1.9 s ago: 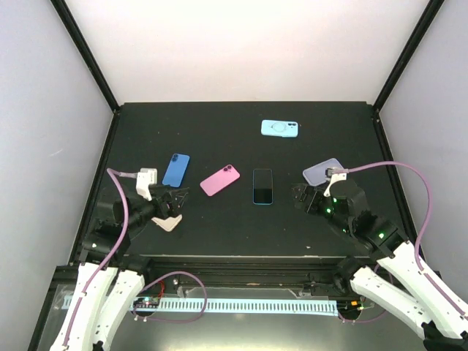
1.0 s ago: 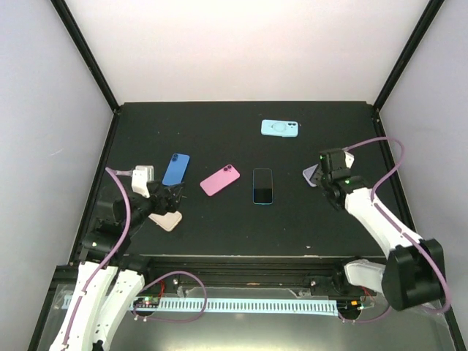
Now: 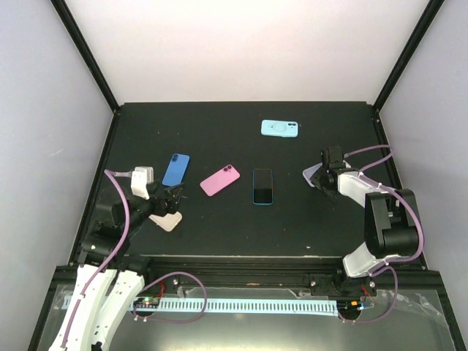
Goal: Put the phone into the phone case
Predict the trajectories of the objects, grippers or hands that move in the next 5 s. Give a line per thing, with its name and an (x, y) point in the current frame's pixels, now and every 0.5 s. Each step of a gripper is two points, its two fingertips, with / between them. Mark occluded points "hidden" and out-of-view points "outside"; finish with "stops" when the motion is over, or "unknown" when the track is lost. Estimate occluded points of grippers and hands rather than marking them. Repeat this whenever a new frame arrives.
lavender phone case: (324, 172) (324, 172) (317, 172) (300, 176) (263, 200) (244, 221) (241, 224) stops
right gripper: (316, 173)/(312, 181) (313, 176)/(311, 181) (311, 178)/(310, 182) (302, 186)/(302, 190) (274, 209)/(274, 212) (253, 224)/(254, 230) (247, 209)/(249, 220) (248, 190)/(249, 203) (247, 183)/(247, 195) (247, 185)/(247, 196) (248, 188)/(249, 198)

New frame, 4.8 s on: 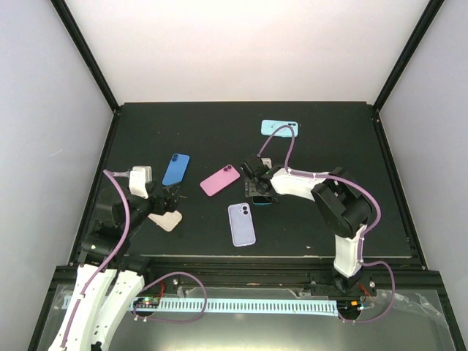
black-screen phone with teal edge: (262, 186) (266, 190) (259, 199) (250, 210) (240, 221) (238, 223) (239, 223) (239, 223) (239, 223) (238, 223) (235, 222)
left gripper: (181, 184)/(179, 197) (181, 184)/(179, 197) (185, 187)/(183, 199) (190, 190)/(187, 200) (195, 193)/(192, 201) (197, 194)/(193, 202) (197, 195)/(193, 202) (197, 195)/(194, 202) (203, 201)/(199, 207) (214, 211)/(211, 215) (221, 218)/(218, 221)
right gripper: (246, 186)/(247, 196) (252, 190)/(253, 201) (247, 199)/(249, 210) (239, 209)/(241, 221) (231, 220)/(234, 232) (230, 222)/(232, 234) (230, 222)/(232, 234) (230, 221)/(232, 233) (236, 218)/(238, 230) (244, 220)/(246, 232) (246, 223)/(247, 233)

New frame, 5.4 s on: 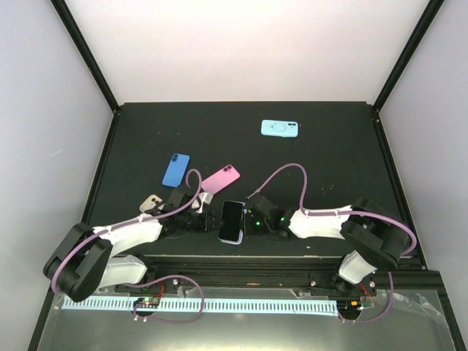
right gripper: (244, 224)/(246, 233) (245, 225)/(246, 233) (248, 226)/(248, 233) (250, 225)/(250, 231) (248, 222)/(250, 229) (247, 221)/(250, 228) (246, 221)/(250, 227) (244, 220)/(249, 226) (242, 218)/(248, 225) (241, 218)/(247, 223) (240, 218)/(245, 222)

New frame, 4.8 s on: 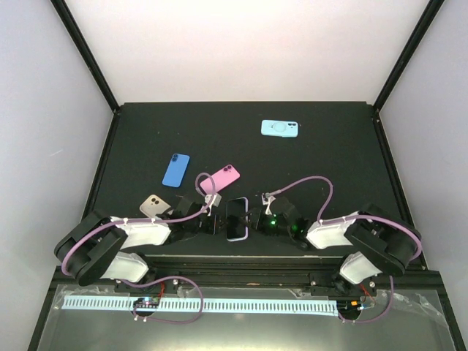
lavender phone case: (237, 219) (236, 219) (239, 213) (242, 207) (238, 211) (231, 214) (230, 214) (230, 215) stops
black-screen phone with teal edge: (236, 219) (236, 219) (238, 213) (241, 207) (238, 211) (231, 214) (230, 214) (230, 215) stops
left gripper: (231, 221)/(228, 225) (231, 220)/(228, 224) (228, 210)/(224, 215) (222, 200)/(219, 204) (219, 202)/(218, 205) (216, 201)/(215, 204) stops
right gripper: (241, 218)/(246, 222) (240, 219)/(244, 222) (244, 215)/(247, 218) (248, 211)/(251, 214) (246, 215)/(248, 217) (240, 216)/(242, 219) (238, 216)/(240, 219) (238, 218)/(240, 220) stops

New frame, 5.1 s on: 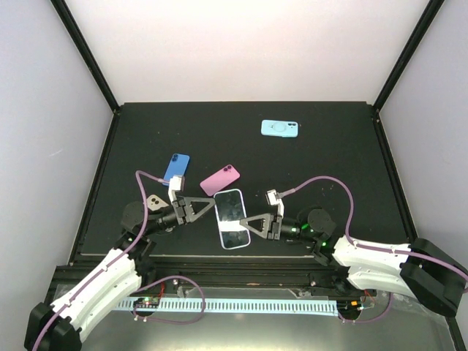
lavender phone case: (232, 219) (232, 218) (232, 217) (232, 213) (232, 209) (234, 204) (236, 199) (236, 199) (235, 200) (242, 203) (268, 203)
black-screen phone with teal edge: (232, 219) (232, 218) (232, 217) (232, 213) (232, 209) (234, 204) (236, 199) (236, 199) (235, 200) (242, 203) (267, 203)
left gripper: (216, 201)/(215, 204) (216, 200)/(216, 203) (217, 200)/(216, 203) (218, 201)/(217, 204) (219, 202)/(218, 205) (221, 207)/(220, 209) (223, 212)/(222, 214) (224, 214)/(223, 216) (224, 214)/(222, 217) (222, 208)/(220, 212) (202, 204)/(198, 211)
right gripper: (240, 222)/(242, 224) (240, 222)/(242, 224) (239, 221)/(241, 223) (239, 217)/(241, 219) (239, 213)/(241, 215) (240, 208)/(242, 210) (241, 203)/(243, 205) (241, 203)/(243, 205) (241, 204)/(243, 206) (247, 207)/(250, 210) (274, 206)/(277, 209)

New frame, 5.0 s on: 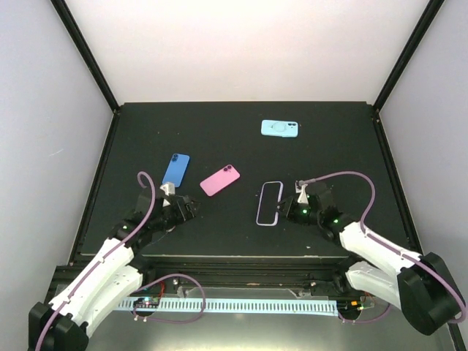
lavender phone case: (270, 203) (284, 210) (286, 212) stops
black-screen phone with teal edge: (269, 203) (283, 209) (286, 212) stops
beige phone case: (161, 213) (161, 213) (161, 213) (161, 213) (161, 209) (175, 202) (208, 206) (227, 215) (232, 219) stops
left gripper: (200, 204)/(197, 211) (184, 204)/(179, 212) (182, 207)/(175, 215) (181, 206)/(173, 215) (182, 203)/(177, 209) (189, 203)/(186, 207) (219, 212)/(216, 215) (235, 221)/(233, 223) (239, 211)/(236, 218) (237, 186)/(233, 202) (231, 174)/(225, 189)
right gripper: (276, 206)/(279, 209) (289, 210)/(292, 213) (290, 211)/(294, 216) (291, 204)/(297, 214) stops

